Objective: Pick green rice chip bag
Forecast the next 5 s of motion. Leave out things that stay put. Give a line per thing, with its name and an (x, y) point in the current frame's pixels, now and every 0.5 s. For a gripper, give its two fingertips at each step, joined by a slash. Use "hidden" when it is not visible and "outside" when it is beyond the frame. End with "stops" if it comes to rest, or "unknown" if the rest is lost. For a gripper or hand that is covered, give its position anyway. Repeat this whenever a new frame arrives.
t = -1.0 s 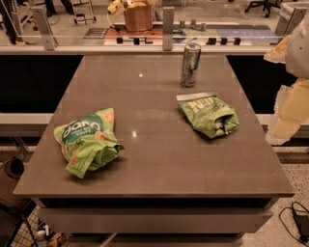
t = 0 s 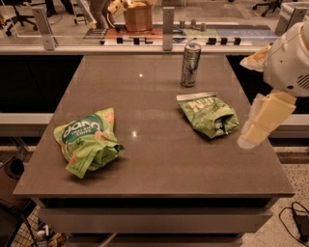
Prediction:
green rice chip bag: (87, 141) (87, 141) (87, 141) (87, 141) (87, 141) (87, 141) (86, 141) (77, 133) (76, 131) (76, 126) (76, 124)
robot gripper: (241, 145)/(241, 63) (198, 144)/(205, 69) (165, 148)/(176, 78) (140, 155)/(152, 87) (124, 161)/(132, 93) (108, 169)/(114, 99) (92, 176)/(100, 106) (88, 169)/(96, 109) (85, 161)/(91, 119) (85, 147)/(87, 119) (85, 141)/(86, 118)

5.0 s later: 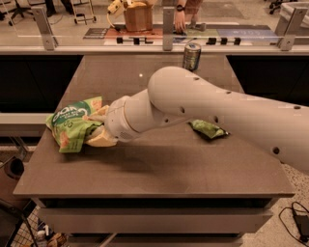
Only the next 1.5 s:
green rice chip bag: (76, 124) (74, 120) (67, 109) (58, 91)
robot gripper: (85, 141)/(86, 118) (84, 137)/(85, 113) (78, 123)/(81, 98) (72, 106)/(73, 79)

